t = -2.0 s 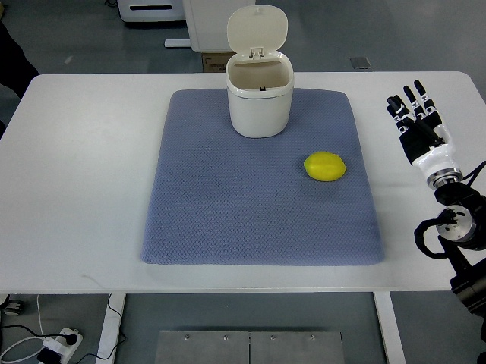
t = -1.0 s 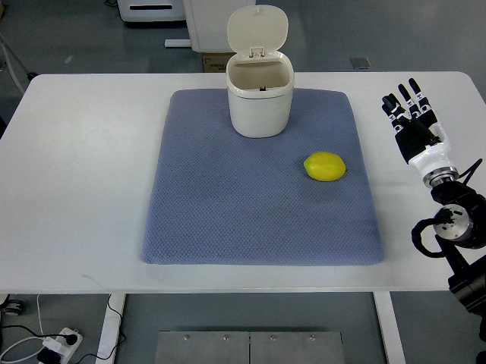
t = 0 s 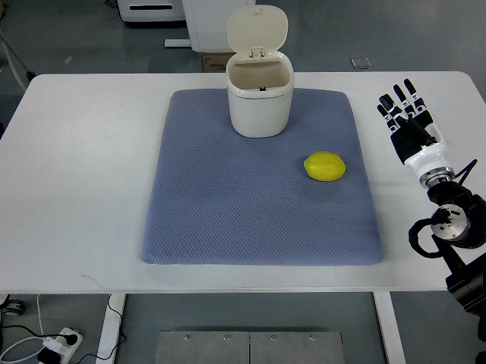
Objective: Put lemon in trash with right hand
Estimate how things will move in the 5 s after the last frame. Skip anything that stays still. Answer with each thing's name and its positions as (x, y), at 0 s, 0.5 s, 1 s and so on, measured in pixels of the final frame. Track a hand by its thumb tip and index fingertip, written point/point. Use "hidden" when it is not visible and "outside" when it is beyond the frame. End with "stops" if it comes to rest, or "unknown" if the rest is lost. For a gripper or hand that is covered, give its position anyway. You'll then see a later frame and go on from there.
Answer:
black and white robot hand: (383, 98)/(406, 80) (358, 100)/(380, 69) (333, 102)/(354, 58) (307, 115)/(326, 60) (312, 143)/(325, 83) (317, 168)/(327, 107) (312, 181)/(321, 120) (308, 188)/(317, 129) (312, 190)/(324, 134) (315, 185)/(321, 138) (315, 178)/(317, 139)

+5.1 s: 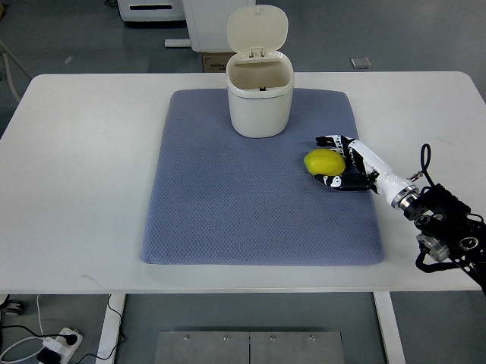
yellow lemon: (325, 163) (323, 161) (325, 139) (323, 91) (308, 53) (274, 51) (272, 53) (270, 54) (270, 58) hidden hidden
black and white robot hand: (315, 177)/(316, 139) (314, 171)/(312, 144) (314, 148)/(314, 122) (312, 101)/(311, 74) (296, 66)/(293, 37) (263, 65)/(259, 35) (260, 67)/(257, 37) (257, 68)/(255, 38) (257, 75)/(259, 36) (254, 92)/(261, 25) (268, 92)/(277, 27)

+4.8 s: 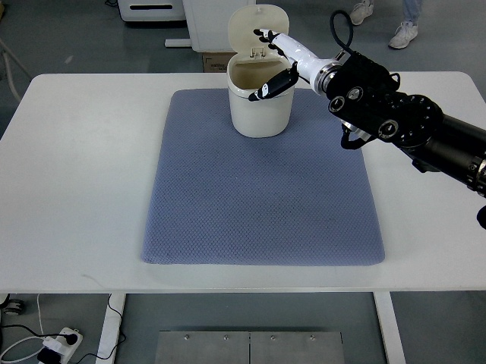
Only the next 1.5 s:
black and white robot hand: (249, 98)/(254, 31) (295, 84)/(310, 22) (333, 56)/(368, 21) (338, 59)/(374, 42)

